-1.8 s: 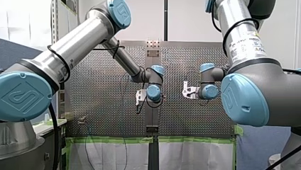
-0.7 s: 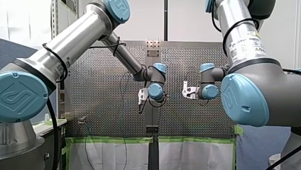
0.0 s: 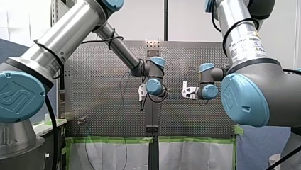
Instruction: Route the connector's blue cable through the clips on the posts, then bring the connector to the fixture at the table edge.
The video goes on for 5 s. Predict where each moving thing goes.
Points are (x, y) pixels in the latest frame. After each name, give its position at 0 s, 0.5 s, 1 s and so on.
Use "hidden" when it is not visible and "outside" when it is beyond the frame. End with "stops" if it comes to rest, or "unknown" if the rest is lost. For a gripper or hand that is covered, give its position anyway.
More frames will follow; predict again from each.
blue cable: (123, 110) (123, 109) (123, 108) (123, 107) (123, 107) (123, 107) (124, 107) (127, 105) (128, 104) stops
robot's left gripper: (163, 92) (160, 85) (156, 79) (152, 73) (147, 68) (141, 79) (135, 89) (128, 99) (122, 106) (120, 102) (117, 102)
robot's right gripper: (192, 94) (193, 94) (193, 95) (192, 95) (192, 94) (192, 88) (196, 75) (209, 65) (222, 71) (226, 71) (226, 72)

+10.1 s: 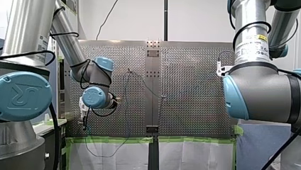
robot's left gripper: (113, 102) (113, 102) (113, 102) (113, 102) (113, 103) (112, 103) (112, 103) (113, 102) (114, 101) (121, 95) (121, 95)
robot's right gripper: (222, 72) (223, 71) (223, 71) (225, 71) (227, 71) (230, 72) (235, 76) (230, 72) (222, 70) (214, 75) (205, 82)

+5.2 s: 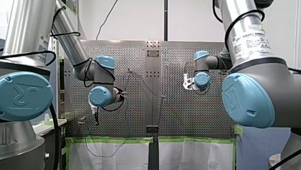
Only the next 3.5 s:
robot's left gripper: (121, 95) (121, 95) (119, 94) (115, 94) stops
robot's right gripper: (202, 85) (194, 88) (184, 89) (178, 90) stops

